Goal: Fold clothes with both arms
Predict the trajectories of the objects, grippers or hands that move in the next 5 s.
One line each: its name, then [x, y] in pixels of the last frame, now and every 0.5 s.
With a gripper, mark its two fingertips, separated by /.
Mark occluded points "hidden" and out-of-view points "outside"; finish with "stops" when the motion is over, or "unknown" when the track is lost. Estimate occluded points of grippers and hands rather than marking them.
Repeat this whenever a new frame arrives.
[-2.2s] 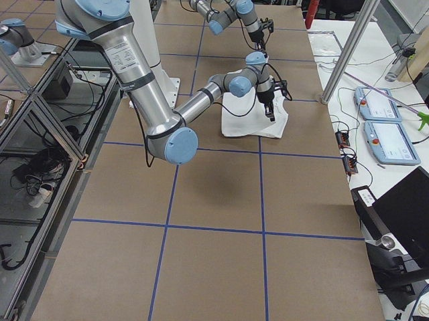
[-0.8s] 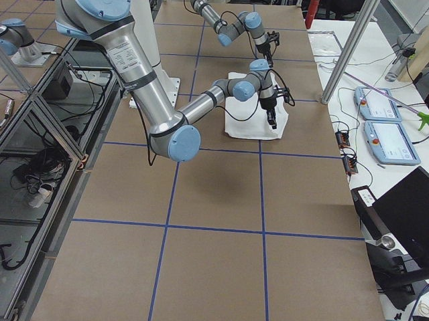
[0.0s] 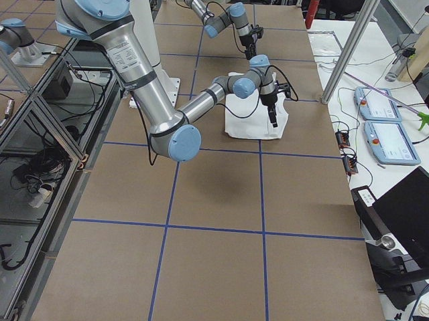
white cloth: [255, 108] [255, 108] [255, 107] [255, 100] [255, 93] [267, 85] [272, 83] stops
robot's left gripper: [250, 60]/[248, 67] [233, 71]/[231, 78] [231, 75]/[230, 79] [234, 75]/[234, 75] [257, 59]/[256, 59] [281, 54]/[281, 54] [290, 56]/[290, 57] [288, 51]/[287, 59] stops
robot's right gripper: [275, 116]/[276, 127] [274, 117]/[275, 127] [274, 117]/[275, 127] [274, 116]/[275, 126] [272, 116]/[273, 126] [270, 114]/[271, 124] [264, 106]/[264, 117] [253, 95]/[250, 106] [246, 96]/[240, 106] [244, 100]/[239, 109] [243, 103]/[242, 106]

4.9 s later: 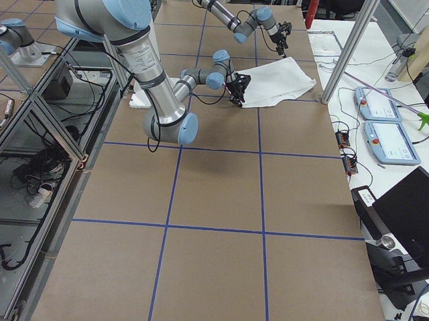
white cloth: [271, 84] [267, 87] [263, 90] [257, 92] [251, 94] [245, 96] stops
robot's right gripper: [244, 101]/[240, 107] [243, 103]/[242, 104] [232, 105]/[232, 106] [209, 99]/[209, 100] [210, 96]/[207, 102] [229, 92]/[227, 101] [240, 94]/[238, 101] [239, 99]/[238, 105] [237, 103]/[237, 108] stops

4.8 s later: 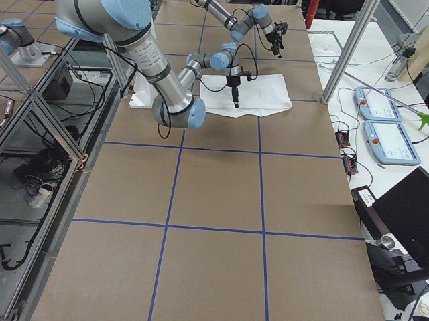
robot's left gripper: [282, 50]/[280, 58] [282, 50]/[280, 58] [282, 50]/[280, 58] [282, 50]/[280, 58] [282, 50]/[280, 59] [282, 50]/[280, 59] [281, 51]/[279, 59] [266, 51]/[264, 56] [232, 57]/[231, 61] [210, 70]/[210, 74] [204, 76]/[204, 81]
robot's right gripper: [237, 103]/[237, 108] [237, 103]/[237, 108] [237, 104]/[237, 110] [235, 107]/[236, 112] [234, 114]/[235, 118] [234, 125]/[236, 129] [234, 113]/[236, 120] [226, 111]/[227, 123] [216, 123]/[214, 139] [210, 119]/[206, 133] [210, 115]/[206, 129]

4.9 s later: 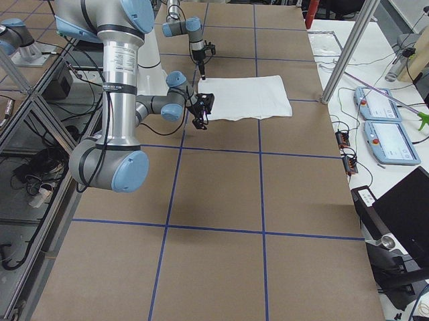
robot's right gripper: [210, 115]/[206, 129] [210, 116]/[206, 130] [210, 116]/[206, 130] [210, 116]/[206, 130] [209, 116]/[205, 130] [207, 112]/[201, 125] [207, 104]/[198, 115] [207, 105]/[197, 116] [207, 105]/[198, 115] [206, 107]/[203, 111] [207, 106]/[207, 107]

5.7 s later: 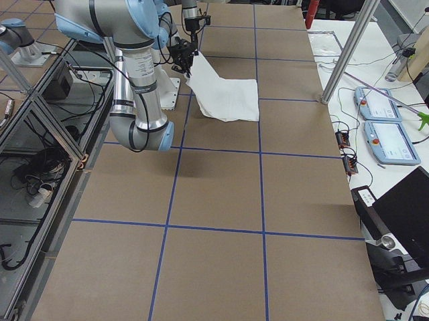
white cloth: [223, 94] [226, 95] [229, 97] [232, 98] [234, 98] stops
robot's left gripper: [198, 58]/[198, 58] [208, 58]/[208, 58] [229, 61]/[229, 61] [244, 70]/[244, 70] [249, 77]/[250, 77] [250, 72]/[250, 78] [247, 67]/[246, 75] [244, 72]/[243, 80] [252, 65]/[249, 73] [256, 57]/[251, 65] [256, 57]/[252, 64]
robot's right gripper: [191, 79]/[190, 79] [199, 80]/[198, 80] [217, 85]/[217, 85] [235, 91]/[235, 92] [246, 102]/[246, 102] [250, 99]/[246, 105] [250, 91]/[243, 102] [249, 92]/[242, 103] [249, 92]/[244, 103] [250, 99]/[245, 108] [249, 104]/[244, 110]

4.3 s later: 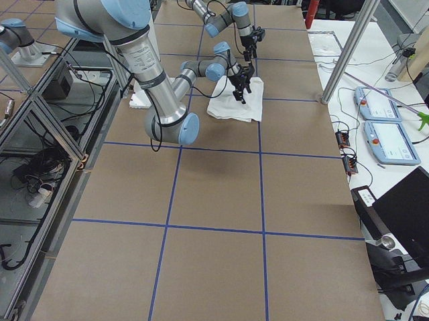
white cloth: [237, 99] [237, 99] [237, 99] [239, 101] [241, 103] [241, 103] [241, 103] [244, 106] [247, 108] [248, 110] [250, 112]
robot's left gripper: [256, 58]/[251, 65] [256, 57]/[252, 64] [256, 57]/[252, 64] [255, 56]/[251, 64] [255, 56]/[251, 64] [255, 56]/[251, 64] [255, 56]/[251, 64] [255, 56]/[251, 64] [255, 56]/[251, 63] [254, 54]/[250, 61] [251, 35]/[245, 42]
robot's right gripper: [250, 95]/[245, 105] [249, 104]/[245, 110] [248, 107]/[247, 108] [255, 115]/[255, 116] [260, 98]/[256, 106] [249, 89]/[245, 99] [240, 96]/[238, 105] [251, 105]/[250, 113] [267, 110]/[266, 117] [273, 102]/[274, 111] [273, 120]/[276, 132]

